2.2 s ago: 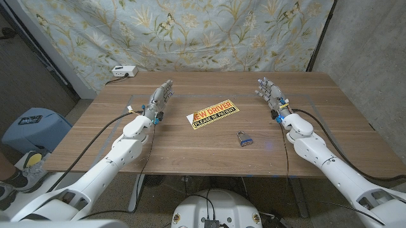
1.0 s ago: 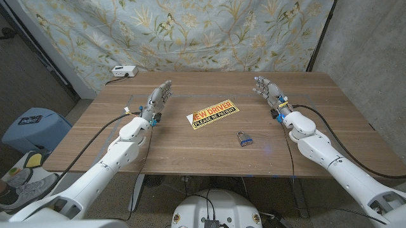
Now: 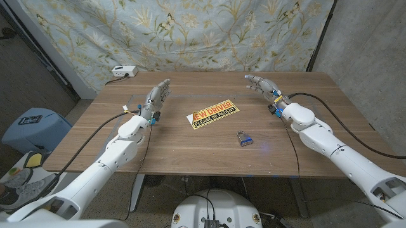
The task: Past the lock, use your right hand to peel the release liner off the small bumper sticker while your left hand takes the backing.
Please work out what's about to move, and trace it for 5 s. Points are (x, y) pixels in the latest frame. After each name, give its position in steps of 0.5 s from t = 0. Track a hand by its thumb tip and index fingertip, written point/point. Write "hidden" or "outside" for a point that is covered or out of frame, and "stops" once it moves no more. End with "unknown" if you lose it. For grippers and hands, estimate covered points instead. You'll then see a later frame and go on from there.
left hand: (166, 83)/(169, 80) (167, 84)/(170, 81) (167, 85)/(171, 81) (167, 86)/(171, 82) (168, 87)/(172, 83) (170, 87)/(173, 83) (170, 88)/(173, 84) (166, 89)/(170, 85) (163, 89)/(168, 85) stops
right hand: (247, 87)/(246, 77) (244, 87)/(240, 78) (240, 87)/(234, 80) (233, 86)/(230, 81) (228, 86)/(225, 83) (224, 89)/(219, 84) (216, 93)/(211, 87) (210, 97)/(205, 90) (206, 100)/(200, 93) (206, 103)/(199, 96) (203, 107)/(196, 100)

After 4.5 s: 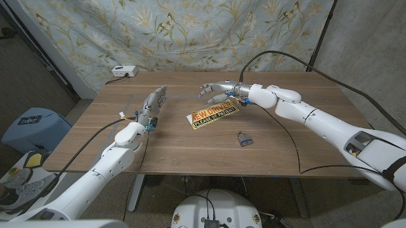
left hand: (161, 89)/(166, 85) (162, 91)/(166, 87) (162, 93)/(167, 89) (162, 94)/(167, 90) (162, 95)/(167, 92) (163, 95)/(167, 92) (163, 94)/(168, 91) (165, 94)/(169, 90) (166, 93)/(170, 90) (167, 94)/(171, 91) (169, 95)/(173, 92)
right hand: (206, 103)/(199, 96) (203, 107)/(196, 100) (200, 111)/(194, 105) (198, 113)/(192, 108) (198, 113)/(191, 109) (198, 113)/(191, 109) (199, 114)/(191, 110) (199, 115)/(192, 110) (199, 115)/(193, 111) (200, 117)/(194, 113) (200, 117)/(197, 114)

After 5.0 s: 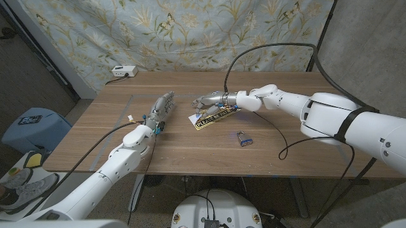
left hand: (169, 95)/(173, 92) (171, 94)/(175, 92) (172, 94)/(177, 91) (174, 94)/(178, 91) (174, 94)/(179, 91) (176, 94)/(181, 91) (177, 93)/(182, 91) (180, 93)/(185, 91) (182, 92)/(187, 90) (184, 92)/(190, 90) (185, 92)/(191, 92)
right hand: (200, 117)/(197, 114) (202, 117)/(199, 114) (202, 116)/(200, 114) (202, 115)/(200, 113) (202, 114)/(201, 112) (203, 113)/(202, 111) (205, 112)/(204, 110) (206, 110)/(205, 109) (207, 109)/(206, 108) (208, 107)/(207, 106) (210, 106)/(209, 105)

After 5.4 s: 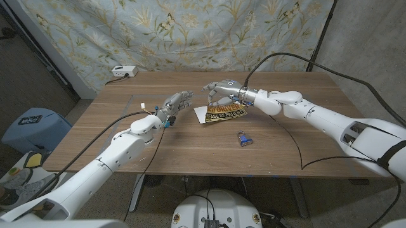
left hand: (186, 92)/(192, 92) (186, 92)/(192, 92) (187, 91)/(192, 93) (190, 91)/(193, 97) (193, 91)/(196, 99) (196, 92)/(199, 100) (199, 94)/(202, 102) (201, 97)/(205, 104) (202, 101)/(205, 105) stops
right hand: (211, 105)/(210, 104) (213, 102)/(212, 101) (215, 100)/(214, 99) (216, 99)/(215, 97) (217, 98)/(216, 96) (218, 97)/(216, 95) (218, 96)/(217, 94) (218, 96)/(217, 94) (219, 96)/(218, 94) (220, 96)/(219, 94) (222, 95)/(221, 93)

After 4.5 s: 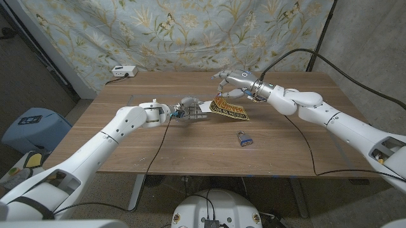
yellow bumper sticker with white backing: (226, 109) (227, 109) (228, 109) (229, 107) (229, 106) (229, 104) (230, 103) (231, 102) (235, 102) stops
right hand: (220, 96)/(219, 94) (222, 95)/(221, 93) (224, 94)/(223, 92) (226, 92)/(225, 90) (229, 91)/(228, 89) (232, 90)/(230, 87) (234, 88)/(232, 86) (236, 87)/(235, 85) (238, 86)/(237, 84) stops

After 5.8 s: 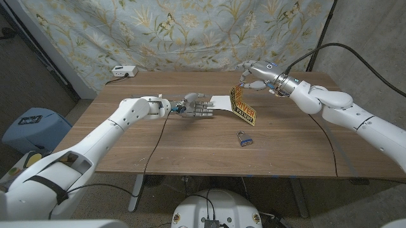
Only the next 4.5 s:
yellow bumper sticker with white backing: (237, 106) (239, 106) (240, 107) (242, 108) (241, 106) (241, 104) (240, 102) (239, 99) (238, 96) (237, 91)
left hand: (205, 96)/(213, 103) (205, 94)/(212, 102) (200, 89)/(206, 96) (193, 86)/(199, 94) (195, 88)/(202, 96) (197, 90)/(204, 98) (199, 92)/(207, 100) (204, 92)/(210, 100) (207, 92)/(213, 100) (210, 92)/(216, 101)
right hand: (242, 85)/(241, 84) (244, 85)/(243, 84) (245, 85)/(244, 83) (246, 85)/(246, 83) (246, 83)/(245, 81) (245, 81)/(244, 79) (245, 79)/(243, 77) (244, 76)/(243, 74) (242, 73)/(242, 71) (242, 70)/(241, 67)

